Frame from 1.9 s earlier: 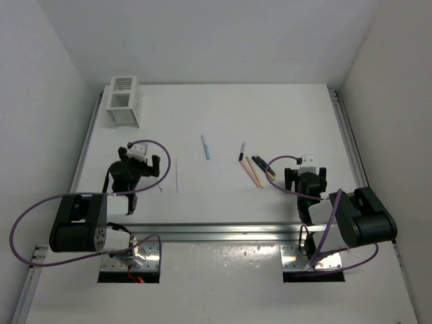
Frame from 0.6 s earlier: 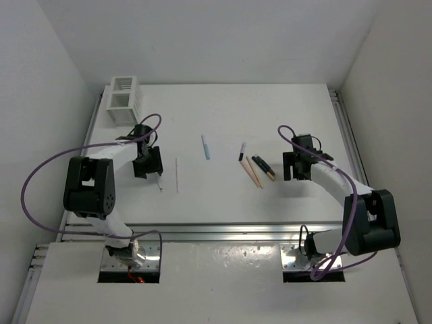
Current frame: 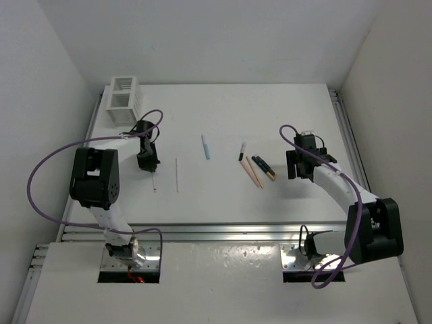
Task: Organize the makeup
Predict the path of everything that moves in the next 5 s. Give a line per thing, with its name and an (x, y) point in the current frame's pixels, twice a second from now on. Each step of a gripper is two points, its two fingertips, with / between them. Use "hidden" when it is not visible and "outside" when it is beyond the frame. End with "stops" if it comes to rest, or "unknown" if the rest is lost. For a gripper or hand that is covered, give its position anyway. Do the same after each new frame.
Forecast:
thin white makeup brush: (153, 178) (153, 148) hidden hidden hidden hidden hidden hidden hidden hidden hidden
dark green makeup stick: (266, 166) (266, 166) (266, 166) (266, 166) (266, 166) (266, 166) (266, 166) (268, 164) (259, 144) (224, 117) (203, 111)
robot's left gripper: (153, 170)/(153, 170) (144, 99)/(145, 99) (114, 67)/(115, 67) (118, 89)/(122, 89) (107, 88)/(119, 89) (104, 75)/(121, 80) (112, 79)/(129, 86) (114, 82)/(131, 88) (123, 85)/(141, 97) (188, 90)/(198, 103) (200, 98)/(206, 104)
robot's right gripper: (297, 174)/(319, 173) (291, 165)/(312, 164) (281, 144)/(300, 143) (278, 144)/(298, 142) (275, 146)/(287, 144) (264, 166)/(271, 164) (267, 169)/(272, 167) (269, 169)/(274, 168) (272, 166)/(273, 166) (225, 117)/(226, 116) (202, 117)/(203, 117)

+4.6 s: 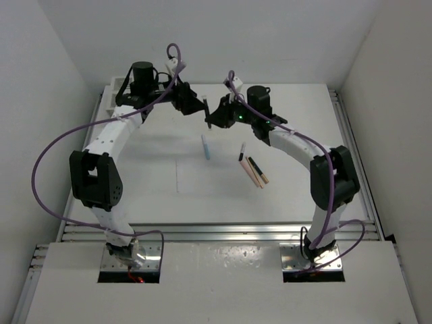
long white makeup pencil: (177, 175) (177, 175) (177, 175) (177, 175) (177, 175) (177, 175) (177, 175) (177, 175) (177, 175) (173, 167) (149, 127)
dark green makeup stick: (207, 112) (202, 110) (201, 108) (138, 73) hidden (125, 87) hidden hidden hidden hidden hidden
robot's left gripper: (196, 95)/(205, 106) (201, 100)/(205, 104) (202, 101)/(204, 102) (136, 60)/(140, 61) (119, 73)/(122, 74) (112, 73)/(128, 76) (135, 79)/(148, 85) (174, 156)/(186, 159) (173, 169)/(183, 170) (177, 167)/(177, 167) (129, 81)/(129, 81)
robot's right gripper: (208, 118)/(209, 117) (201, 116)/(202, 115) (198, 120)/(205, 114) (216, 121)/(231, 115) (230, 132)/(247, 126) (246, 142)/(259, 138) (257, 167)/(270, 163) (260, 173)/(274, 170) (269, 186)/(283, 183) (272, 187)/(286, 183) (265, 172)/(279, 168)

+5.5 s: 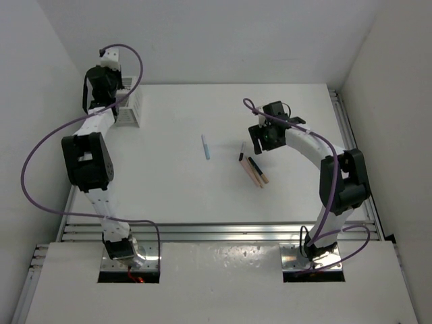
long white makeup pencil: (121, 80) hidden (118, 103) (118, 103) (118, 103) hidden hidden hidden hidden (118, 103) hidden
dark makeup stick with gold cap: (259, 170) (259, 170) (259, 170) (259, 170) (259, 170) (256, 150) (215, 124) (197, 116) (189, 112) (143, 84) hidden
robot's left gripper: (114, 70)/(114, 70) (116, 85)/(117, 85) (111, 84)/(122, 86) (113, 74)/(126, 77) (121, 86)/(133, 89) (149, 94)/(161, 102) (199, 101)/(204, 113) (201, 102)/(202, 105) (198, 101)/(199, 103) (135, 56)/(137, 57) (121, 67)/(123, 68)
robot's right gripper: (257, 152)/(270, 147) (257, 153)/(271, 149) (260, 158)/(271, 155) (260, 178)/(267, 176) (264, 179)/(268, 177) (268, 170)/(269, 169) (210, 123)/(211, 123) (197, 125)/(198, 124) (192, 129)/(205, 118) (208, 129)/(225, 120) (214, 140)/(232, 130)

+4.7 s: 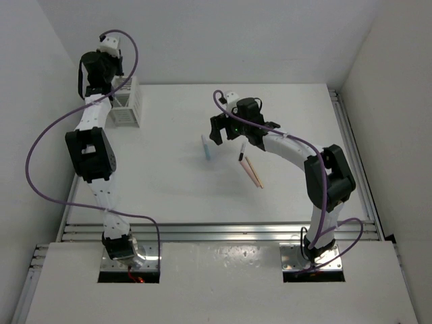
dark makeup stick with gold cap: (121, 70) hidden (125, 87) hidden hidden hidden hidden hidden (125, 87) hidden (125, 87)
thin tan makeup pencil: (254, 172) (254, 172) (254, 172) (254, 172) (255, 172) (259, 173) (241, 140) (207, 116) (195, 112) (156, 90) (114, 87)
pink makeup tube: (250, 174) (250, 174) (250, 174) (250, 174) (243, 177) (233, 182) (223, 187) (215, 191) (206, 195) (199, 199) (191, 202)
robot's left gripper: (118, 55)/(121, 56) (113, 65)/(125, 68) (111, 58)/(129, 64) (131, 79)/(148, 87) (132, 82)/(149, 89) (138, 86)/(154, 94) (181, 99)/(190, 110) (196, 102)/(202, 109) (201, 105)/(201, 105) (143, 77)/(144, 77) (114, 73)/(115, 73)
robot's right gripper: (212, 136)/(229, 126) (217, 141)/(235, 132) (247, 151)/(250, 149) (252, 166)/(254, 166) (256, 173)/(258, 173) (260, 175)/(260, 175) (238, 138)/(238, 138) (205, 116)/(205, 116) (199, 117)/(199, 117) (200, 135)/(216, 126) (208, 143)/(224, 134)

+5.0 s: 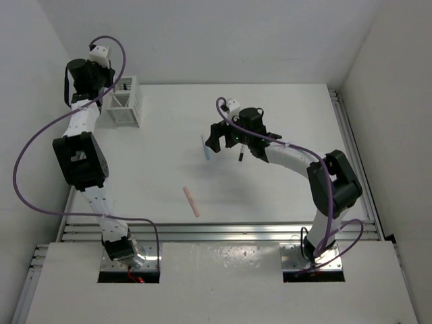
thin tan makeup pencil: (113, 86) (122, 99) hidden (127, 104) stops
pink makeup tube: (192, 202) (184, 205) (178, 208) (173, 209) hidden hidden (135, 61) (123, 60) (121, 69) hidden (124, 84)
clear tube with black cap: (242, 151) (242, 151) hidden (242, 151) (242, 151) (246, 152) (250, 153) (258, 155) (266, 156) (280, 158) (298, 157)
robot's left gripper: (111, 70)/(112, 70) (111, 84)/(127, 88) (161, 123)/(158, 144) (179, 199)/(162, 213) (175, 214)/(174, 215) (192, 156)/(192, 157) (136, 53)/(137, 54) (122, 57)/(123, 57) (119, 68)/(122, 68) (113, 75)/(128, 79) (112, 58)/(127, 66)
robot's right gripper: (207, 142)/(223, 133) (212, 144)/(229, 134) (226, 165)/(244, 154) (243, 184)/(262, 175) (256, 187)/(277, 179) (256, 184)/(277, 176) (237, 156)/(255, 149) (258, 136)/(277, 139) (258, 151)/(275, 154) (266, 157)/(273, 159) (269, 154)/(288, 155)

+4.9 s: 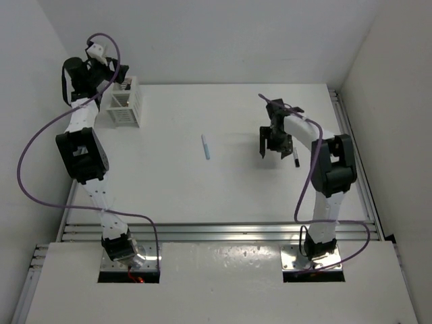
clear tube with black cap: (296, 157) (311, 155) (321, 156) (317, 157) (286, 137) (203, 94) (197, 101) (196, 105) (164, 78) (131, 79) hidden
robot's left gripper: (111, 59)/(127, 67) (122, 70)/(136, 78) (123, 72)/(137, 80) (124, 72)/(137, 80) (147, 70)/(157, 82) (191, 90)/(193, 101) (194, 92)/(196, 100) (199, 96)/(199, 97) (167, 70)/(168, 71) (124, 68)/(127, 69) (110, 69)/(126, 76)
robot's right gripper: (266, 157)/(282, 158) (300, 162)/(320, 169) (312, 153)/(329, 158) (316, 160)/(318, 160) (278, 128)/(279, 128) (198, 91)/(199, 91) (197, 106)/(197, 106) (195, 104)/(195, 103) (196, 114)/(209, 104) (209, 131)/(225, 122) (215, 137)/(232, 129)

